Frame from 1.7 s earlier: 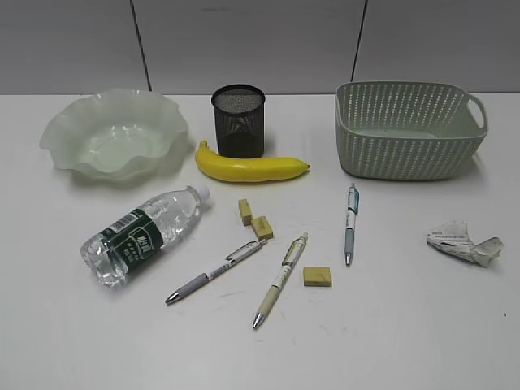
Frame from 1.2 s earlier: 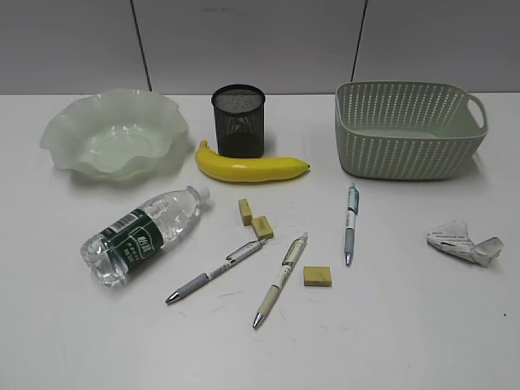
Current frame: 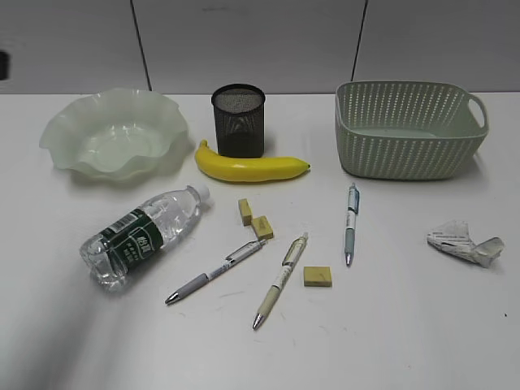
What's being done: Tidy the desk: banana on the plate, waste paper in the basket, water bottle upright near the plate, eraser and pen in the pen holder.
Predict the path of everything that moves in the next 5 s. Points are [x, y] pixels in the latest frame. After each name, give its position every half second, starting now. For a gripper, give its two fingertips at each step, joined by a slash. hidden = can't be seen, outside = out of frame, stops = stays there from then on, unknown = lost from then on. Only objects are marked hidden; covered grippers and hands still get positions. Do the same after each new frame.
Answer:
robot's left gripper: outside [218, 64]/[244, 84] [275, 104]/[296, 122] [273, 138]/[288, 159] [274, 154]/[287, 176] [280, 156]/[290, 174] [275, 156]/[282, 170] [282, 129]/[290, 143] [279, 129]/[294, 156] [280, 152]/[291, 177] [286, 154]/[294, 173]
robot's right gripper: outside outside outside outside/[425, 122] outside stops

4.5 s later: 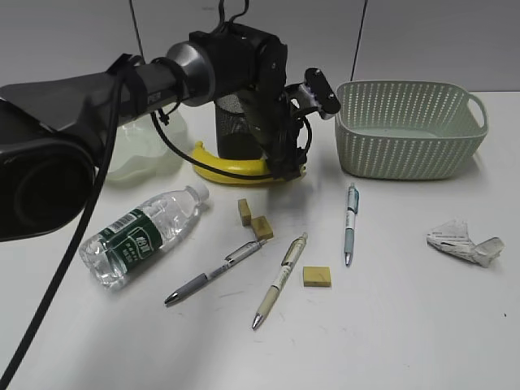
yellow banana: [245, 169] [245, 167] [245, 167] [244, 167] [244, 167] [244, 167] [244, 167] [244, 139] [245, 111] [192, 63] [105, 68]
robot's left gripper: [280, 152]/[292, 176] [286, 154]/[294, 172] [277, 153]/[286, 174] [280, 141]/[290, 167] [289, 143]/[298, 169] [282, 148]/[291, 173] [288, 161]/[294, 177] [291, 143]/[298, 159] [307, 98]/[315, 115] [255, 46]/[266, 63] [157, 40]/[172, 50]

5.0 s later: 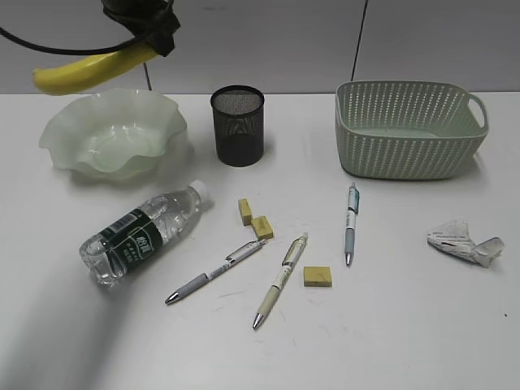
yellow banana: [97, 68] [109, 113] [111, 124] [113, 135] [114, 141] stops
robot's left gripper: [152, 40]/[167, 50] [154, 86]/[168, 94] [156, 94]/[171, 103] [130, 70]/[149, 80] outside outside outside stops
robot's right gripper: outside outside outside outside outside outside outside outside outside outside [481, 223]/outside

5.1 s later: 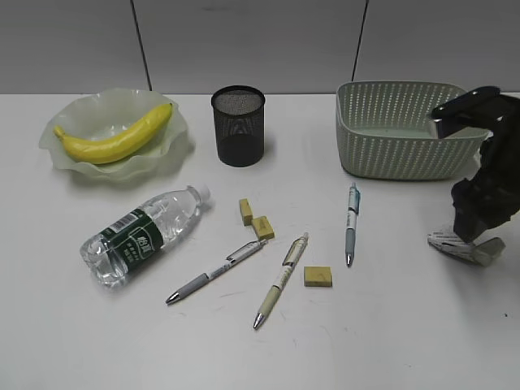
crumpled waste paper: [465, 245] [466, 249] [448, 191] [425, 116] [410, 73] [407, 78] [404, 83] [401, 88] [398, 93] [395, 98] [392, 103]
clear water bottle with green label: [143, 235] [143, 235] [143, 235] [143, 235] [141, 234] [138, 230] [134, 227] [130, 224] [126, 221] [122, 218] [119, 215]
robot's left gripper: outside outside outside outside outside outside outside outside outside outside outside/[12, 97]
robot's right gripper: [470, 233]/[509, 209] [446, 267]/[480, 247] [464, 247]/[466, 246] [435, 70]/[438, 70] [385, 106]/[405, 102] [397, 117]/[437, 107] [503, 109]/outside outside outside stops

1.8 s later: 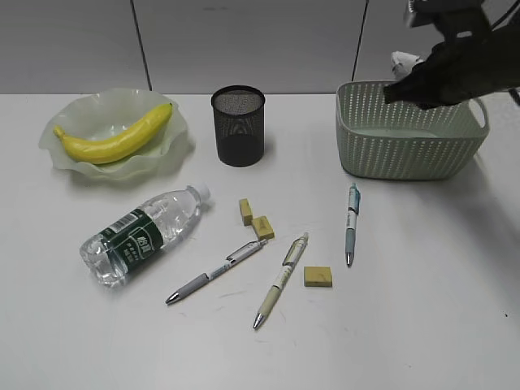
crumpled waste paper: [411, 71] [408, 76] [405, 81] [402, 86] [399, 91] [396, 96] [393, 101] [390, 106] [387, 110] [384, 115] [381, 120]
clear water bottle with green label: [143, 235] [139, 232] [135, 229] [132, 226] [128, 222] [124, 219] [120, 216] [116, 213] [113, 210] [109, 207] [105, 204]
robot's left gripper: outside outside outside outside outside outside outside [70, 139]/[112, 156] [132, 199]/[164, 220] [137, 218]/[166, 241] [138, 233]/[163, 252]
robot's right gripper: [405, 95]/[409, 94] [377, 118]/[414, 110] [448, 97]/[496, 86] outside outside stops

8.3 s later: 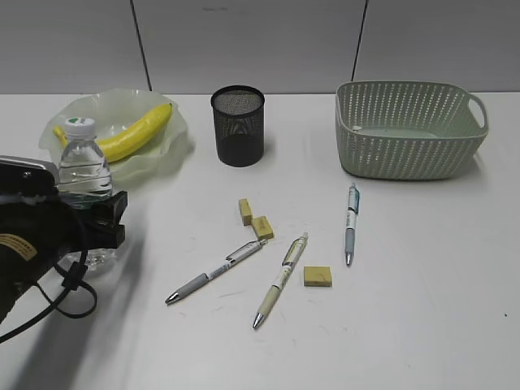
yellow banana: [114, 141] [116, 131] [118, 122] [119, 117] stops
clear water bottle with green label: [86, 196] [93, 201] [100, 205] [108, 208] [119, 208] [122, 208] [110, 210] [123, 163] [103, 145] [105, 150] [107, 155]
pale green wavy plate: [114, 134] [108, 126] [102, 117] [99, 112] stops
robot's left gripper: [77, 193]/[122, 199] [68, 194]/[116, 200] [90, 185]/[134, 191] [102, 180]/[142, 178] [102, 158]/[140, 160] [118, 180]/[156, 176] [104, 196]/[138, 195] [110, 137]/[144, 136] [89, 118]/[126, 118] [74, 105]/[111, 105] [100, 119]/[133, 132]

